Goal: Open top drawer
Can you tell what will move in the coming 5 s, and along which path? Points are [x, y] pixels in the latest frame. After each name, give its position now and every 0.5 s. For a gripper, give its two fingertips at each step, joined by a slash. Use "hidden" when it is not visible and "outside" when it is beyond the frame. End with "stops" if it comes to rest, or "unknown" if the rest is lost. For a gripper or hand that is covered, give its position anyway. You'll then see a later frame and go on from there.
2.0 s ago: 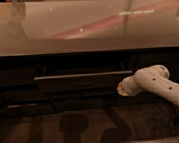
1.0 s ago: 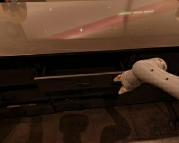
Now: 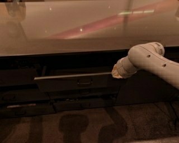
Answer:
dark gray drawer with metal handle: [83, 75] [83, 75] [83, 75] [83, 75] [83, 75] [83, 75] [83, 75] [84, 78] [84, 81] [84, 82] [84, 83]
green chip bag: hidden hidden hidden hidden hidden hidden hidden [76, 58] [76, 59] [76, 61] [76, 61]
robot gripper with yellow fingers: [112, 73]/[113, 77] [112, 74]/[113, 77] [112, 73]/[114, 76] [111, 71]/[113, 74] [110, 68]/[112, 71] [110, 68]/[112, 71] [112, 71]/[114, 73] [112, 73]/[114, 76] [111, 75]/[113, 78] [110, 77]/[112, 80] [111, 79]/[113, 82]

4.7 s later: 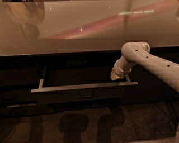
dark gray drawer with metal handle: [84, 83] [84, 84] [84, 87] [85, 95] [85, 98] [86, 99] [86, 102] [86, 104] [86, 104] [87, 108] [87, 113]
green chip bag: [76, 61] [76, 63] [76, 66] [75, 73] [75, 76] [75, 77] [75, 80] [75, 82] [75, 82] [75, 86] [76, 91]
robot gripper with yellow fingers: [111, 78]/[112, 80] [111, 77]/[114, 84] [110, 71]/[118, 90] [111, 74]/[121, 101] [112, 80]/[122, 107] [115, 86]/[125, 112] [119, 90]/[129, 117] [121, 93]/[131, 121] [119, 94]/[129, 122] [115, 95]/[126, 127] [116, 99]/[128, 135]

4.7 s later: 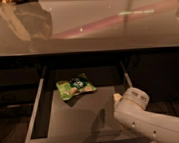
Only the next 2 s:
dark gray drawer with metal handle: [87, 109] [87, 115] [88, 117] stops
green chip bag: [76, 87] [76, 94] [76, 96] stops
robot gripper with yellow fingers: [114, 95]/[125, 129] [117, 101]/[129, 137] [121, 97]/[133, 137] [125, 91]/[135, 133] [130, 89]/[134, 129]

